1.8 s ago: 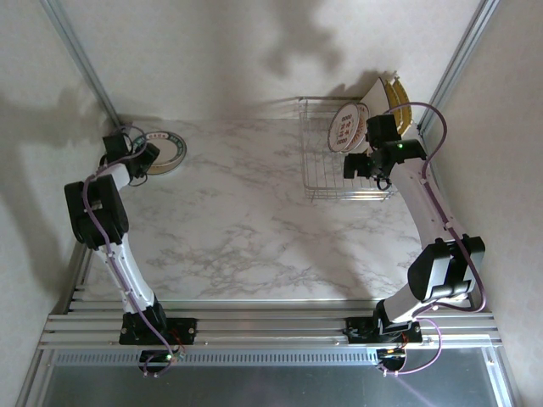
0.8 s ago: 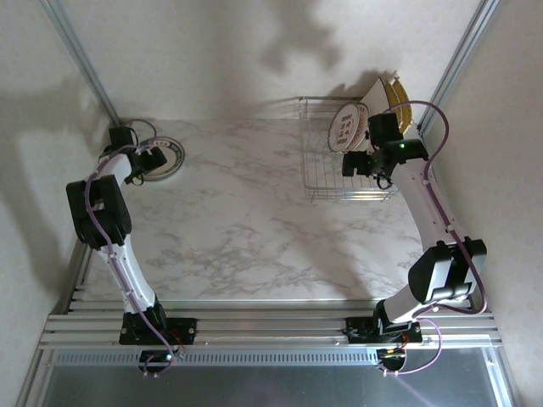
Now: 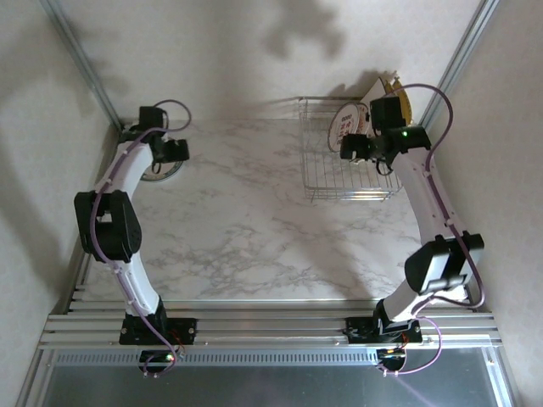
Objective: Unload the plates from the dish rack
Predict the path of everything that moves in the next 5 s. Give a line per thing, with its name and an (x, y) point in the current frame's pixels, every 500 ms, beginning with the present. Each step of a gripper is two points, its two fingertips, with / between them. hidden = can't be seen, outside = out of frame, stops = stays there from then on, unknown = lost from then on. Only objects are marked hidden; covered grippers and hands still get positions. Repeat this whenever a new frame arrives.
round plate with red characters: (344, 128) (344, 128) (344, 128) (343, 128) (342, 127) (341, 127) (335, 129) (326, 131) (305, 139) (283, 146) (268, 153)
robot's left gripper: (152, 157)/(181, 153) (170, 155)/(200, 155) (170, 159)/(200, 159) (168, 155)/(199, 155) (169, 156)/(200, 156) (169, 157)/(200, 157) (171, 166)/(201, 166) (171, 165)/(201, 165) (169, 160)/(200, 159) (214, 163)/(232, 156) (233, 159)/(243, 152)
robot's right gripper: (349, 151)/(381, 154) (335, 125)/(365, 125) (337, 121)/(363, 121) (341, 121)/(358, 121) (347, 121)/(351, 121) (349, 121)/(351, 121) (359, 107)/(361, 107) (342, 137)/(345, 138) (305, 155)/(306, 156) (298, 150)/(299, 151) (285, 155)/(286, 156)

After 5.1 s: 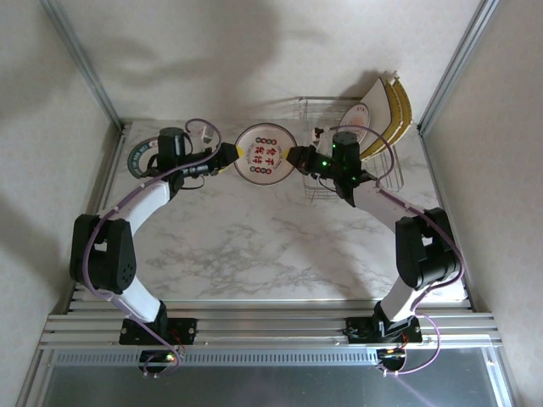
round plate with red characters: (266, 154) (260, 153) (257, 153) (253, 152) (225, 146) (183, 136) (150, 145) (151, 150) (152, 155) stops
robot's left gripper: (234, 160)/(243, 154) (238, 163)/(241, 160) (240, 160)/(240, 160) (237, 160)/(238, 160) (223, 155)/(223, 154) (171, 149)/(171, 148) (141, 159)/(141, 158) (145, 170)/(146, 169) stops
robot's right gripper: (283, 155)/(284, 156) (279, 154)/(279, 155) (273, 154)/(274, 155) (265, 148)/(280, 158) (296, 141)/(323, 146) (352, 170)/(385, 173) (359, 179)/(392, 179) (358, 182)/(390, 182) (353, 183)/(385, 183) (351, 180)/(382, 181) (350, 180)/(381, 180)

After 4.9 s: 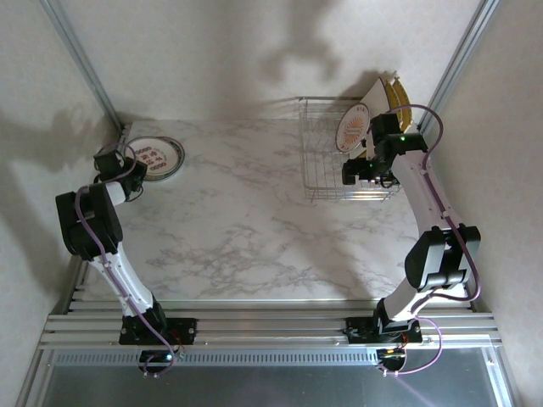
robot's left gripper: (145, 168)/(145, 167) (146, 172)/(151, 164) (139, 176)/(154, 165) (140, 181)/(161, 171) (139, 149)/(170, 142) (153, 146)/(185, 142) (159, 153)/(190, 150) stops
robot's right gripper: (350, 180)/(381, 180) (350, 180)/(381, 180) (350, 177)/(381, 177) (351, 179)/(383, 179) (350, 160)/(382, 161) (344, 115)/(375, 114) (341, 116)/(370, 115) (343, 118)/(370, 118) (353, 117)/(365, 118) (354, 117)/(356, 117) (356, 115)/(359, 115)

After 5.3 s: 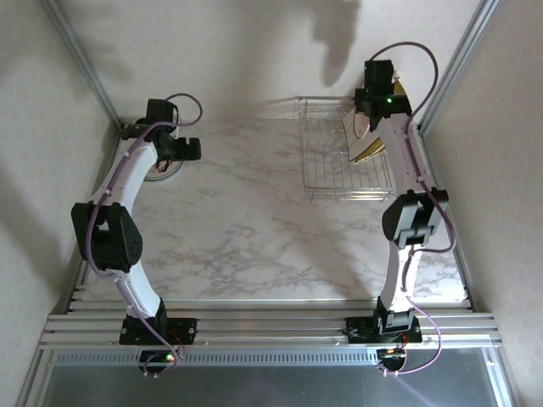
round plate with orange sunburst: (363, 109) (333, 148) (311, 168) (303, 165) (298, 161) (285, 156) (275, 154) (270, 158) (269, 158) (217, 149) (167, 149)
robot's left gripper: (164, 154)/(194, 153) (165, 164)/(195, 162) (166, 164)/(197, 163) (217, 165)/(233, 158) (235, 164)/(246, 156) (242, 168)/(251, 160) (251, 168)/(256, 163) (255, 165)/(255, 165) (254, 164)/(255, 164) (215, 158)/(215, 158) (154, 163)/(155, 162)
robot's right gripper: (372, 98)/(375, 99) (355, 138)/(358, 138) (323, 162)/(324, 163) (315, 160)/(316, 161) (311, 157)/(312, 158) (297, 151)/(298, 152) (286, 148)/(286, 150) (280, 151)/(281, 152) (274, 149)/(286, 160) (313, 130)/(340, 136) (353, 162)/(387, 162)

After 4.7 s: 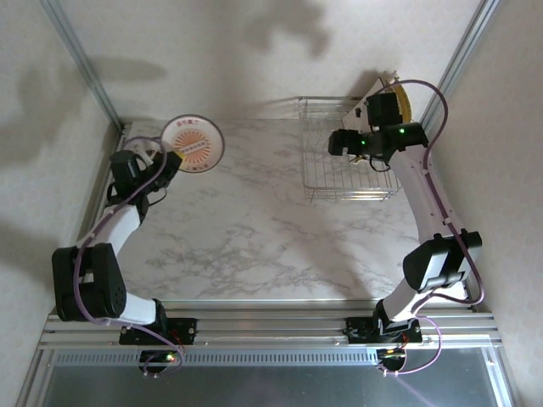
round plate with orange sunburst: (192, 144) (151, 153) (148, 153) (149, 155) (152, 157) stops
robot's left gripper: (182, 157)/(182, 156) (146, 169)/(146, 168) (143, 167)/(143, 166) (145, 167)/(145, 167) (148, 168)/(148, 167) (146, 170)/(152, 159) (140, 177)/(156, 164) (134, 178)/(160, 166) (160, 159)/(191, 156) (171, 169)/(202, 168) (174, 164)/(205, 164)
robot's right gripper: (335, 147)/(367, 150) (356, 166)/(389, 165) (357, 171)/(390, 169) (353, 171)/(385, 170) (352, 171)/(384, 170) (351, 168)/(383, 167) (350, 167)/(383, 166) (352, 162)/(385, 161) (357, 134)/(389, 132) (364, 116)/(395, 112) (365, 118)/(395, 114)

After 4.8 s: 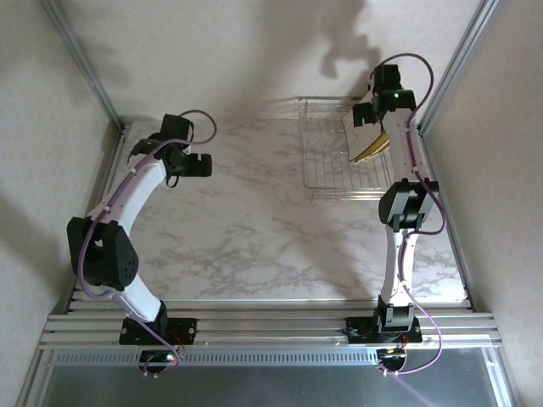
white square plate: (367, 120) (365, 119) (363, 118) (359, 117) (359, 117) (366, 116) (364, 120) (350, 131) (311, 157) (301, 153) (288, 156)
robot's left gripper: (173, 168)/(204, 168) (176, 166)/(206, 166) (176, 166)/(207, 166) (177, 168)/(208, 169) (177, 170)/(208, 171) (181, 172)/(210, 172) (183, 177)/(212, 178) (181, 174)/(211, 174) (192, 174)/(220, 173) (223, 176)/(242, 170) (246, 166)/(254, 159)
robot's right gripper: (363, 118)/(393, 115) (364, 117)/(392, 114) (369, 116)/(386, 114) (373, 111)/(375, 111) (371, 111)/(373, 111) (377, 112)/(379, 111) (393, 101)/(395, 101) (373, 134)/(375, 134) (338, 170)/(339, 172) (332, 165)/(332, 166) (315, 170)/(315, 171)

